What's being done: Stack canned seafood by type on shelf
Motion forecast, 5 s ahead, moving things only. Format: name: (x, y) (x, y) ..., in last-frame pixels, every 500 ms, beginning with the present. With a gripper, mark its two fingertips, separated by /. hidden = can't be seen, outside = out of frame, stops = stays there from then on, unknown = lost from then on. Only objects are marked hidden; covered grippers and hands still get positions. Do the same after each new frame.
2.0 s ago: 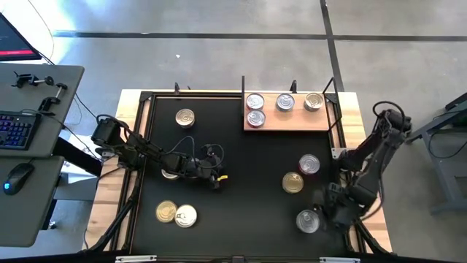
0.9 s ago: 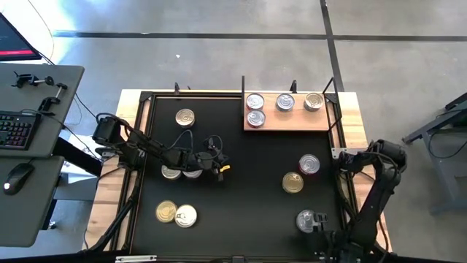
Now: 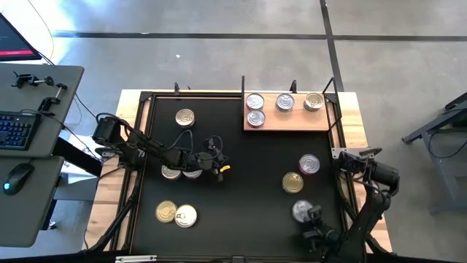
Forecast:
silver can with dark label: (303, 211) (298, 205) (290, 201) (290, 172) (288, 136) (285, 120) stops
left gripper: (226, 175)/(228, 156) (226, 175)/(228, 156) (226, 175)/(228, 156) (226, 175)/(228, 156) (226, 175)/(228, 156) (226, 175)/(228, 156) (226, 175)/(228, 157) (226, 176)/(228, 158) (225, 176)/(227, 156) (218, 163)/(215, 142) (204, 137)/(196, 116)
right gripper: (294, 218)/(312, 205) (290, 211)/(307, 199) (282, 207)/(298, 194) (282, 178)/(300, 167) (280, 142)/(296, 132) (277, 126)/(293, 116) (276, 122)/(293, 114) (274, 125)/(292, 116) (266, 142)/(281, 129) (260, 167)/(265, 159) (260, 167)/(264, 160)

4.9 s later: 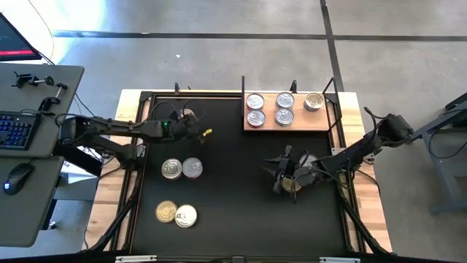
gold-lidded can with purple label: (185, 118) (185, 116) (186, 115) (208, 128) (228, 130) (232, 130) (233, 135) (237, 146) (239, 157) stops
left gripper: (205, 139)/(198, 118) (200, 129)/(188, 112) (198, 122)/(185, 108) (215, 136)/(202, 124) (230, 140)/(222, 126) (231, 139)/(229, 124) (230, 142)/(235, 128) (232, 152)/(239, 140) (234, 163)/(241, 151) stops
right gripper: (260, 167)/(264, 160) (260, 167)/(264, 160) (260, 168)/(264, 160) (260, 172)/(263, 163) (261, 174)/(263, 165) (262, 175)/(263, 166) (264, 176)/(263, 167) (263, 177)/(262, 168) (261, 182)/(260, 172) (254, 179)/(257, 167) (246, 173)/(253, 160)

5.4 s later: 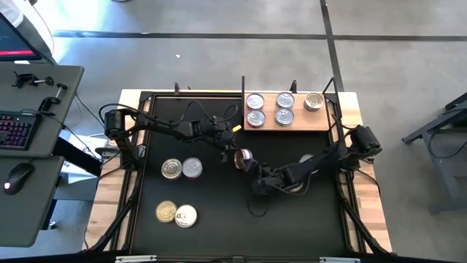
gold-lidded can with purple label: (243, 159) (241, 161) (239, 161) (240, 163) (247, 172) (252, 179) (256, 176) (257, 176) (257, 176) (257, 177) (273, 166)
left gripper: (238, 161)/(243, 149) (237, 162)/(243, 150) (236, 163)/(243, 149) (232, 161)/(239, 144) (227, 168)/(233, 149) (233, 184)/(239, 168) (247, 186)/(252, 166) (253, 186)/(258, 167) stops
right gripper: (240, 168)/(250, 154) (238, 169)/(248, 154) (236, 169)/(246, 153) (237, 172)/(246, 156) (245, 180)/(251, 166) (252, 186)/(256, 173) (255, 184)/(260, 171) (257, 183)/(263, 169) (258, 184)/(265, 168) (259, 185)/(267, 167) (272, 173)/(281, 158)

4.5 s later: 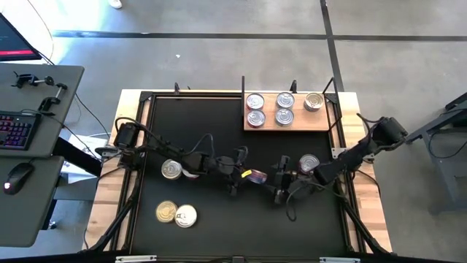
gold-lidded can with purple label: (257, 177) (273, 166) (289, 156) (299, 138) (305, 123) (311, 119) stops
left gripper: (253, 185)/(258, 169) (253, 186)/(257, 167) (253, 188)/(256, 165) (253, 188)/(256, 163) (253, 188)/(256, 163) (253, 189)/(256, 164) (253, 189)/(256, 165) (253, 188)/(256, 164) (250, 188)/(252, 163) (242, 185)/(237, 160) (205, 188)/(205, 163)
right gripper: (259, 185)/(267, 167) (272, 173)/(281, 158) (285, 162)/(296, 149) (293, 144)/(305, 132) (299, 128)/(312, 118) (303, 124)/(318, 115) (305, 122)/(322, 114) (303, 123)/(324, 114) (291, 130)/(311, 120) (265, 178)/(267, 161) (258, 188)/(260, 172)

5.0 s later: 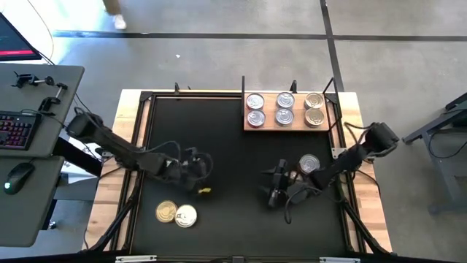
silver can with red label: hidden (192, 168) (200, 170) (211, 172) (228, 174) (234, 172) (238, 169) (243, 168) (250, 159) (263, 116) (257, 101)
left gripper: (205, 188)/(205, 163) (196, 181)/(196, 159) (202, 181)/(202, 160) (210, 182)/(212, 161) (226, 184)/(230, 164) (232, 182)/(237, 163) (237, 179)/(241, 159) (241, 179)/(242, 158) (238, 184)/(238, 157) (226, 187)/(226, 162) (225, 188)/(227, 164)
right gripper: (258, 188)/(260, 172) (256, 183)/(258, 169) (256, 183)/(258, 168) (256, 182)/(257, 167) (256, 183)/(257, 168) (254, 189)/(255, 172) (246, 185)/(246, 169) (241, 178)/(245, 160) (248, 168)/(254, 151) (258, 123)/(268, 109) (252, 108)/(263, 94)

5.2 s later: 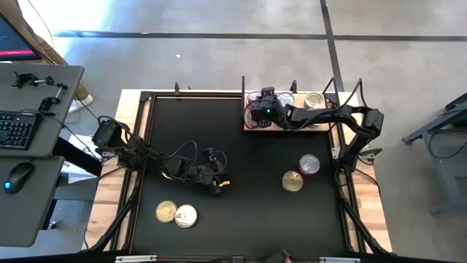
gold can: (166, 212) (166, 212) (166, 212) (166, 212) (166, 212) (166, 212) (166, 212) (166, 212) (167, 210) (171, 202) (174, 198)
left gripper: (225, 188)/(227, 164) (225, 188)/(227, 164) (225, 188)/(226, 165) (224, 189)/(226, 165) (223, 190)/(225, 166) (201, 199)/(211, 177) (173, 211)/(194, 194) (156, 218)/(178, 207) (158, 215)/(177, 205) (162, 209)/(180, 197) (165, 205)/(183, 192)
right gripper: (251, 107)/(263, 93) (250, 106)/(263, 92) (259, 117)/(272, 103) (267, 128)/(281, 114) (276, 139)/(290, 125) (264, 166)/(269, 151) (257, 186)/(257, 170) (275, 164)/(283, 152) (280, 160)/(288, 148) (278, 162)/(284, 150) (277, 162)/(284, 150)

